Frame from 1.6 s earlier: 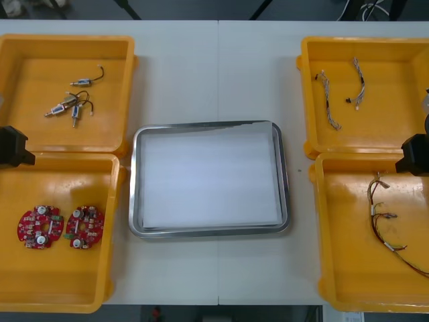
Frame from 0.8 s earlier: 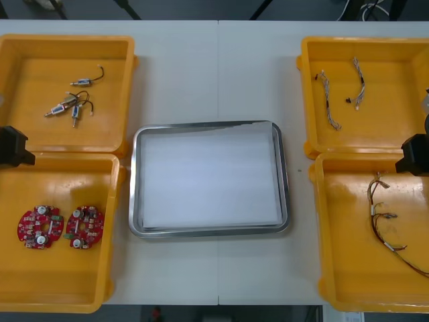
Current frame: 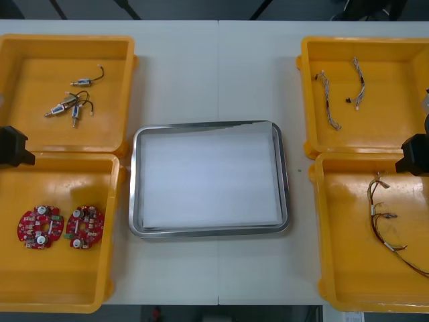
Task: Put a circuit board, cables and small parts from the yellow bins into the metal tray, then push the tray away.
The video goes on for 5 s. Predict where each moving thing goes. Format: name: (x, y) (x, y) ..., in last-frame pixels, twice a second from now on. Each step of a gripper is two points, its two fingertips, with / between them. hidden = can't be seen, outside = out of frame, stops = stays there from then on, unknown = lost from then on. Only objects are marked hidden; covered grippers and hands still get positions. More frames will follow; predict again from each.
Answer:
left gripper: (34, 157)/(34, 164) (34, 157)/(34, 164) (34, 157)/(34, 164) (34, 157)/(34, 164) (34, 157)/(34, 164) (34, 158)/(34, 165) (35, 162)/(34, 169) (32, 167)/(3, 176) (31, 172)/(4, 188) (39, 181)/(13, 197) (46, 190)/(22, 205)
right gripper: (396, 164)/(397, 172) (396, 164)/(397, 172) (396, 164)/(397, 172) (396, 164)/(397, 172) (396, 164)/(397, 172) (396, 168)/(397, 175) (396, 184)/(398, 191) (394, 205)/(410, 215) (394, 227)/(416, 240) (388, 236)/(407, 251) (381, 246)/(399, 261)

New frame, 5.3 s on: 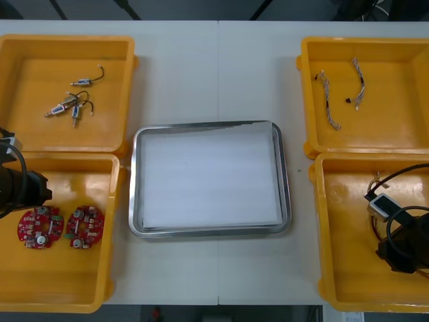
red round circuit board: (40, 227) (40, 227) (40, 227) (38, 227) (30, 227) (30, 226) (14, 204) (12, 194) (35, 187) (80, 178) (128, 184)
red, black and yellow cable: (391, 244) (391, 245) (391, 248) (397, 247) (413, 240) (412, 186) (399, 173) (390, 159) (384, 157) stops
left gripper: (51, 196)/(27, 211) (50, 206)/(27, 220) (52, 210)/(30, 223) (52, 212)/(35, 222) (47, 214)/(40, 218) (47, 213)/(40, 217) (34, 188)/(27, 192) (32, 177)/(26, 181) (54, 170)/(47, 174) (99, 162)/(92, 166) (144, 170)/(137, 174)
right gripper: (377, 252)/(394, 268) (379, 254)/(393, 267) (384, 254)/(389, 259) (392, 253)/(397, 258) (412, 243)/(416, 248) (412, 188)/(416, 194) (398, 171)/(402, 177) (388, 155)/(392, 161) (381, 151)/(385, 158) stops

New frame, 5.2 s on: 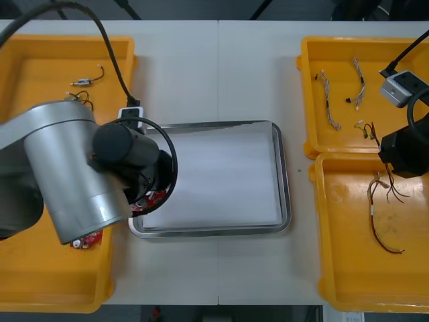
red round circuit board: (147, 191) hidden hidden hidden hidden (168, 203) stops
red, black and yellow cable: (383, 159) (382, 159) (382, 159) (382, 159) (361, 166) (333, 176) stops
left gripper: (162, 177)/(155, 181) (176, 185)/(169, 189) (179, 189)/(172, 193) (183, 189)/(169, 197) (180, 179)/(158, 192) (162, 161)/(139, 175) (117, 127)/(91, 140) (74, 104)/(46, 117) (50, 93)/(22, 103) (38, 89)/(10, 98) (29, 85)/(5, 97)
right gripper: (380, 152)/(384, 159) (380, 152)/(384, 159) (380, 152)/(384, 159) (380, 152)/(384, 160) (379, 153)/(389, 165) (379, 154)/(393, 172) (379, 155)/(393, 172) (377, 159)/(394, 175) (370, 173)/(393, 184) (354, 175)/(372, 190) (342, 178)/(355, 196)

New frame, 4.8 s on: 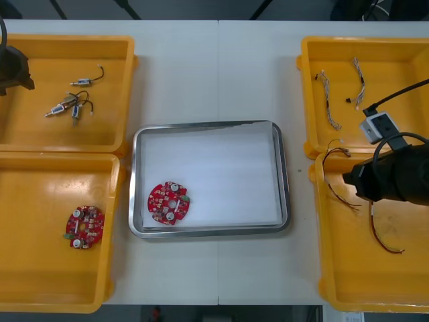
red, black and yellow cable: (333, 178) (333, 178) (333, 178) (333, 179) (333, 180) (335, 182) (340, 183) (353, 185) (366, 186) (344, 179) (312, 180)
small silver solenoid with black wire: (60, 109) (60, 109) (60, 109) (60, 109) (60, 109) (61, 112) (60, 115) (59, 116) (56, 116) (42, 110) (36, 103)
small silver solenoid with black wire: (78, 112) (78, 112) (78, 112) (78, 112) (78, 112) (78, 112) (78, 112) (80, 115) (88, 127) stops
left gripper: (33, 88)/(5, 95) (24, 80)/(5, 101) (35, 88)/(25, 110) (45, 95)/(42, 115) (54, 102)/(55, 121) (58, 108)/(58, 120) (58, 111)/(57, 119) (56, 112)/(55, 120) (54, 111)/(51, 119) (40, 104)/(36, 112) (37, 97)/(30, 104)
right gripper: (344, 177)/(358, 195) (339, 180)/(351, 198) (330, 183)/(342, 202) (327, 188)/(336, 206) (325, 191)/(332, 205) (328, 192)/(333, 200) (334, 192)/(338, 198) (349, 191)/(353, 197) (365, 189)/(368, 195) (344, 180)/(347, 186) (313, 179)/(316, 185)

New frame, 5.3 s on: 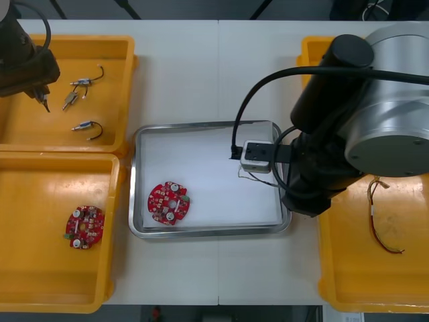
red, black and yellow cable: (284, 187) (247, 195) (234, 204) stops
small silver solenoid with black wire: (42, 98) (55, 94) (57, 92) (56, 92) (56, 93) (56, 93) (56, 93) (56, 93) (80, 104) (110, 118) (141, 134)
left gripper: (44, 93)/(36, 98) (58, 89)/(50, 92) (61, 87)/(52, 90) (60, 87)/(51, 90) (60, 87)/(51, 91) (60, 87)/(51, 91) (60, 87)/(51, 91) (60, 87)/(51, 91) (84, 99)/(75, 102) (113, 113)/(105, 117) (144, 128)/(136, 132)
right gripper: (286, 186)/(287, 192) (248, 194)/(249, 200) (235, 202)/(236, 208) (234, 200)/(235, 216) (250, 178)/(252, 199) (277, 144)/(280, 165) (318, 127)/(330, 144) (367, 121)/(394, 130) (379, 109)/(408, 115) (382, 95)/(410, 101) (381, 82)/(406, 88)

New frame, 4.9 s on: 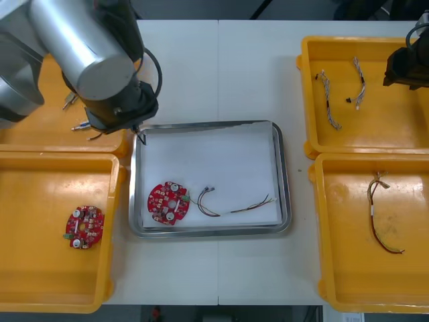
small silver solenoid with black wire: (135, 129) (166, 151) (169, 160) stops
grey and white twisted cable: (359, 84) (359, 84) (359, 84) (359, 84) (359, 84) (358, 84) (356, 86) (361, 89) (375, 93) (383, 100) (371, 118)
left gripper: (137, 124)/(129, 128) (168, 146)/(160, 150) (172, 155)/(164, 159) (175, 154)/(161, 160) (178, 152)/(159, 161) (179, 149)/(157, 159) (168, 127)/(145, 139) (127, 80)/(104, 96) (96, 69)/(79, 89) (68, 63)/(58, 83) (58, 78)/(53, 82)
right gripper: (385, 84)/(412, 89) (364, 76)/(382, 85) (355, 78)/(372, 82) (351, 78)/(369, 81) (348, 78)/(367, 80) (351, 79)/(362, 81) (355, 81)/(360, 82) (361, 84)/(366, 85) (373, 84)/(378, 87) (379, 89)/(384, 92) (363, 107)/(368, 110)

